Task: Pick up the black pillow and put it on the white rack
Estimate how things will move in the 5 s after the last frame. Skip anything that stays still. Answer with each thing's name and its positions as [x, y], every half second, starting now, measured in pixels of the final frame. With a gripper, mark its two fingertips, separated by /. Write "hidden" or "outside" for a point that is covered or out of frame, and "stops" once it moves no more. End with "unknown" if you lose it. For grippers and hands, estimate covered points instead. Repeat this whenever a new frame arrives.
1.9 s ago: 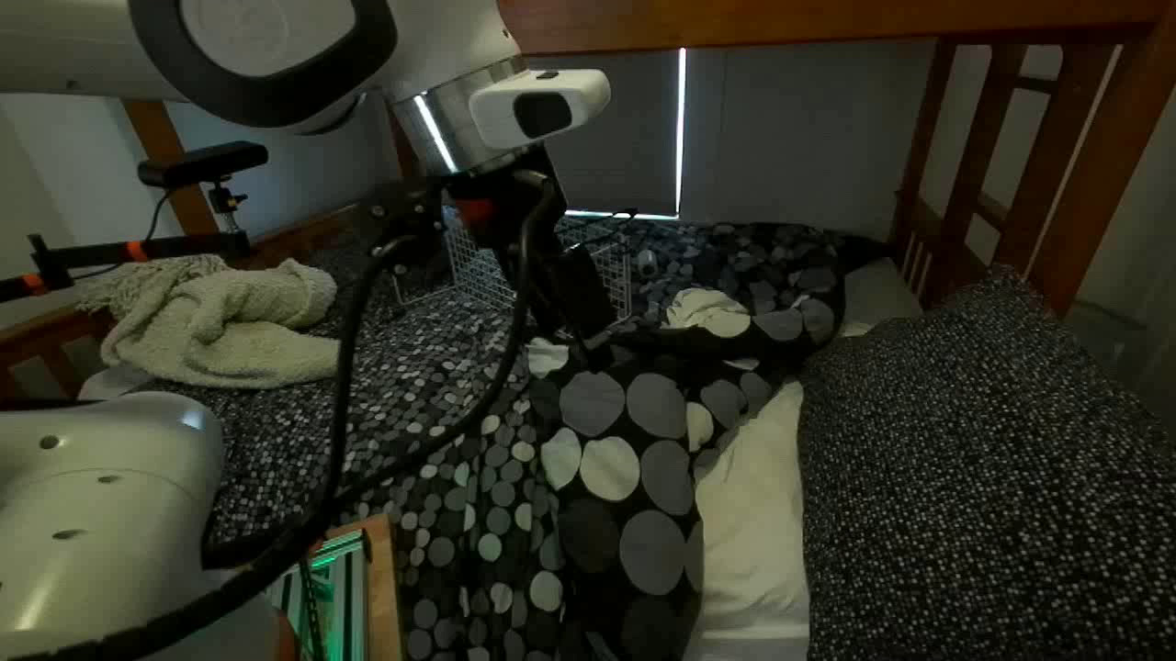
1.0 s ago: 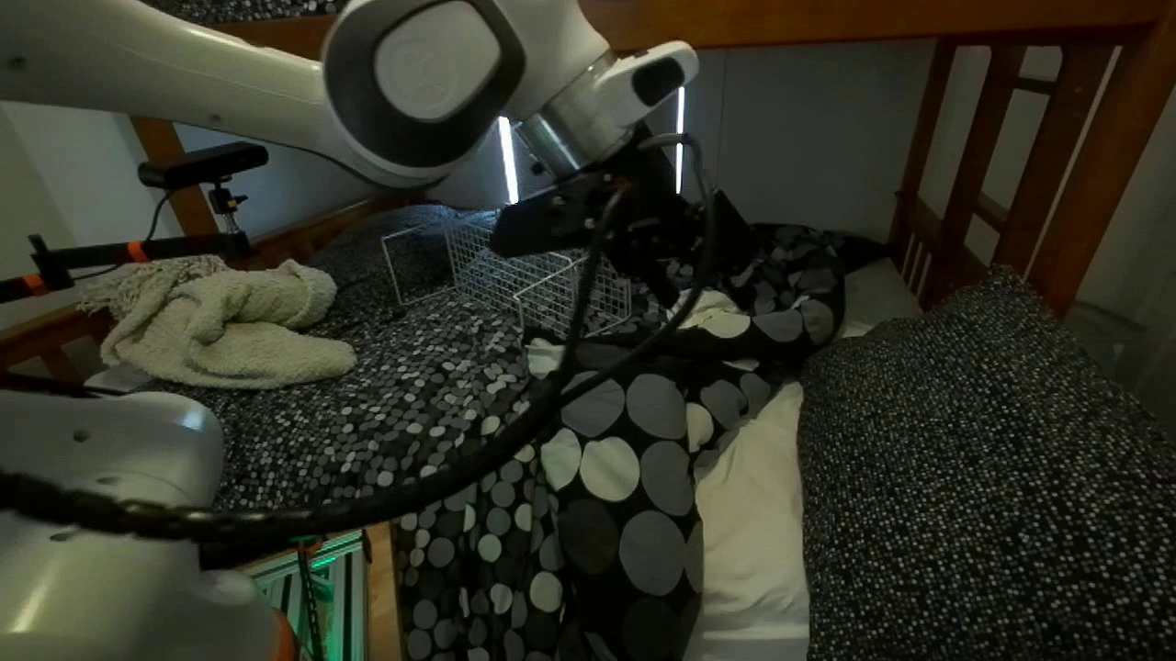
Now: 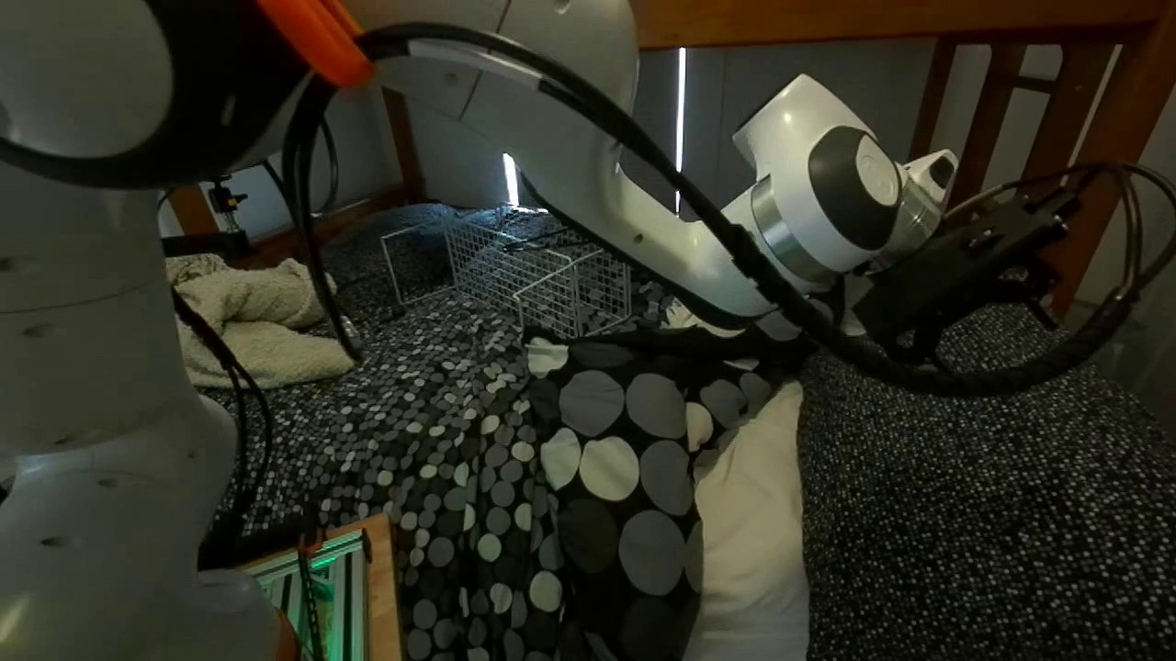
gripper: [1044, 325]/[956, 374] [1047, 328]/[957, 374] [958, 372]/[880, 394] [970, 393]/[900, 414] [967, 384]/[898, 405] [958, 410]/[891, 422] [973, 461]/[906, 466] [970, 449]/[940, 451] [952, 438]/[952, 438] [948, 331]/[948, 331] [980, 327]/[955, 335]

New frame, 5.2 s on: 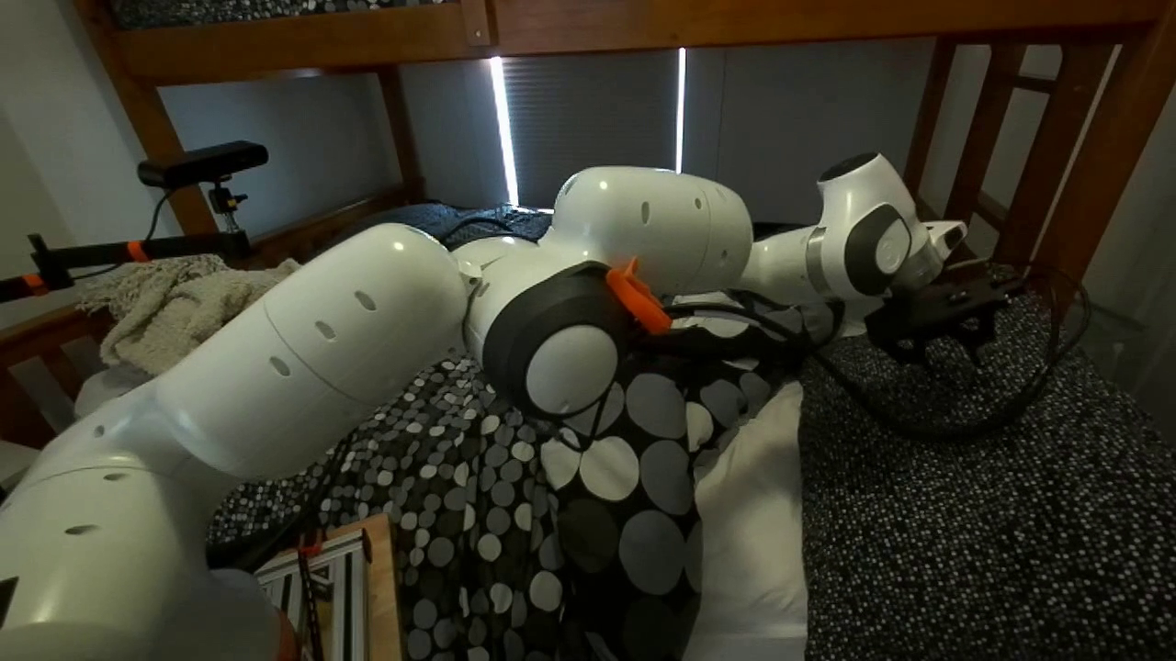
black speckled pillow: [992, 485] [992, 485] [992, 485] [992, 485] [992, 485] [988, 454] [982, 411] [979, 365] [971, 285] [892, 209] [779, 198]
gripper: [978, 364]/[937, 376] [946, 412]/[881, 424] [964, 419]/[897, 431] [959, 427]/[919, 431] [946, 427]/[944, 427] [949, 389]/[947, 389] [936, 296]/[934, 297] [984, 240]/[982, 241] [1005, 132]/[1002, 134] [849, 71]/[848, 73] [733, 83]/[731, 85]

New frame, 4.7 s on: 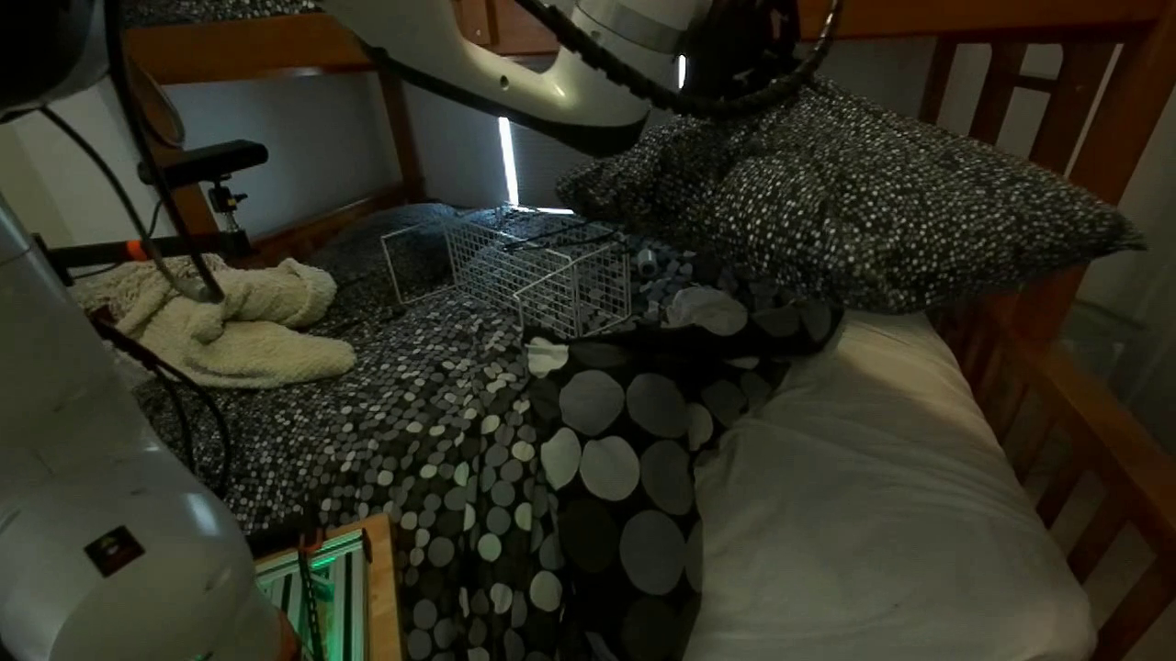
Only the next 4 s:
black speckled pillow: [843, 196] [748, 198] [665, 196] [660, 209] [624, 197] [576, 183] [540, 196] [519, 195] [524, 253]
gripper: [807, 68]/[805, 70] [704, 91]/[703, 92] [654, 92]/[653, 94] [642, 116]/[642, 117] [605, 100]/[605, 102] [567, 104]/[567, 105] [532, 114]/[532, 115] [536, 105]/[534, 111] [580, 96]/[571, 125]

